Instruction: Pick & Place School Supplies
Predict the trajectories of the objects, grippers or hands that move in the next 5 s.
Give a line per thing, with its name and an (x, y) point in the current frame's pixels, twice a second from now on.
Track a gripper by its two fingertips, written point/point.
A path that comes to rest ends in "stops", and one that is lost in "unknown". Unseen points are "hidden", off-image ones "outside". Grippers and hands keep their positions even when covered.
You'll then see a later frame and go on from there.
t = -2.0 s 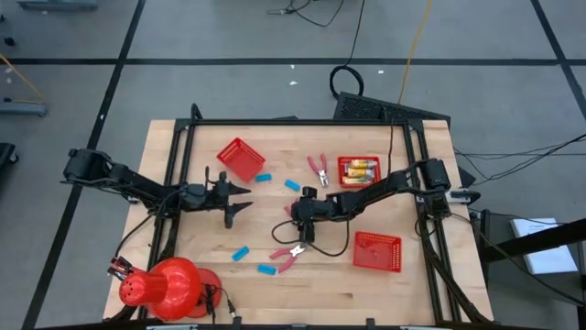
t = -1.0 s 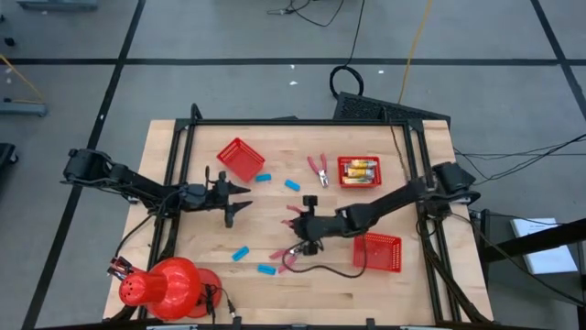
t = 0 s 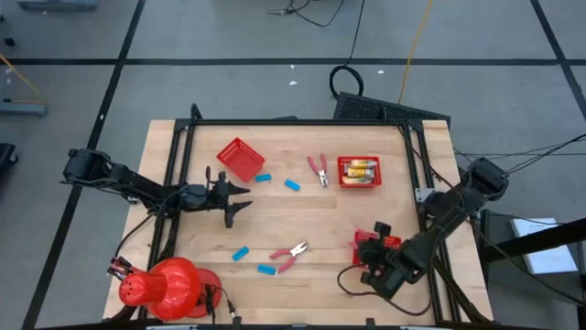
pink-handled pliers: (365, 244) hidden hidden hidden hidden (374, 256) stops
robot's right gripper: (356, 247)/(357, 245) (364, 251)/(365, 249) (360, 252)/(362, 244) (356, 251)/(359, 238) (331, 252)/(331, 236) (297, 259)/(294, 244) (287, 263)/(283, 248) (286, 260)/(281, 245) (283, 260)/(280, 247) (282, 257)/(279, 245) (279, 252)/(279, 250)

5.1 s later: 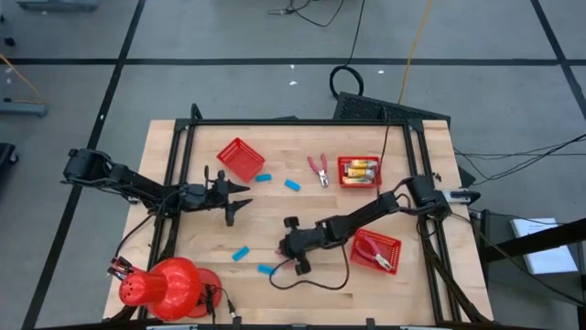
pink-handled pliers: (293, 254) (303, 234) (352, 230) hidden hidden hidden hidden hidden hidden hidden hidden
robot's left gripper: (251, 189)/(253, 200) (251, 190)/(253, 200) (251, 190)/(253, 201) (251, 190)/(253, 201) (251, 190)/(253, 201) (251, 190)/(253, 201) (264, 187)/(267, 198) (286, 185)/(287, 196) (292, 177)/(292, 189) (290, 181)/(290, 188) (289, 184)/(289, 187)
robot's right gripper: (279, 250)/(278, 248) (290, 228)/(290, 226) (338, 222)/(339, 220) (356, 236)/(357, 234) (362, 243)/(362, 241) (358, 251)/(362, 237) (348, 239)/(351, 223) stops

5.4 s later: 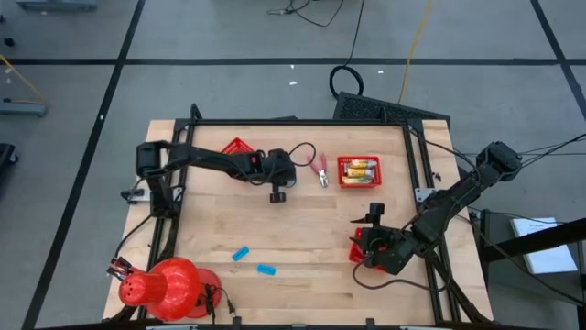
robot's left gripper: (289, 178)/(289, 178) (267, 165)/(267, 165) (278, 173)/(278, 174) (280, 171)/(281, 183) (287, 172)/(288, 183) (286, 174)/(287, 182) (287, 176)/(287, 178) (269, 157)/(270, 159) (247, 159)/(248, 160) (243, 153)/(248, 162) (261, 161)/(265, 172)

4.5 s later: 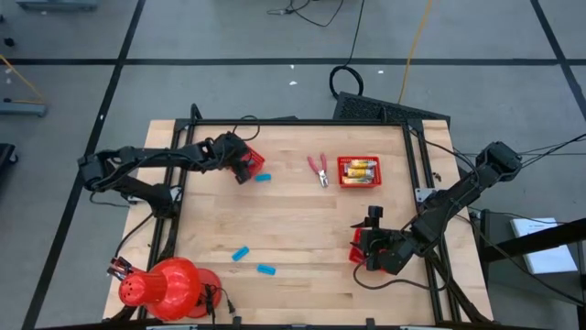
red plastic basket: (241, 159) (241, 159) (241, 159) (233, 151) stops
robot's left gripper: (243, 153)/(248, 162) (261, 161)/(265, 172) (264, 174)/(267, 187) (262, 172)/(266, 184) (262, 172)/(266, 184) (263, 175)/(266, 187) (263, 180)/(265, 185) (270, 182)/(270, 185) (265, 160)/(266, 163) (244, 147)/(245, 148) (248, 148)/(248, 149)

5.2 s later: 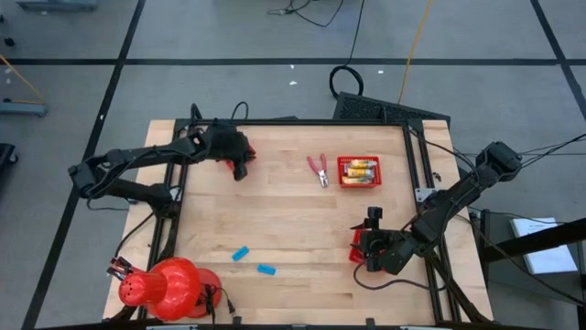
robot's left gripper: (255, 153)/(256, 157) (247, 189)/(247, 197) (236, 228)/(236, 240) (241, 244)/(243, 255) (242, 250)/(246, 263) (235, 253)/(238, 266) (232, 251)/(235, 263) (233, 253)/(233, 256) (244, 237)/(244, 239) (259, 243)/(259, 244) (252, 243)/(252, 243)

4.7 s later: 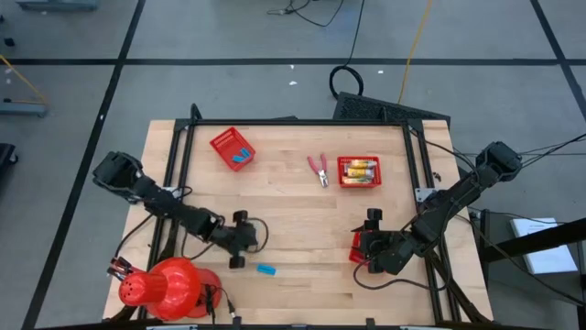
blue eraser: hidden (246, 235) (246, 234) (245, 233) (245, 230) (245, 224) (245, 218) (251, 199) (250, 171) (237, 153) (235, 152)
robot's left gripper: (257, 244)/(257, 244) (252, 242)/(252, 242) (245, 228)/(245, 238) (244, 228)/(243, 241) (244, 228)/(244, 233) (249, 226)/(249, 229) (249, 218)/(249, 222) (256, 200)/(256, 204) (254, 169)/(254, 172) (239, 149)/(241, 152) (236, 153)/(238, 155)

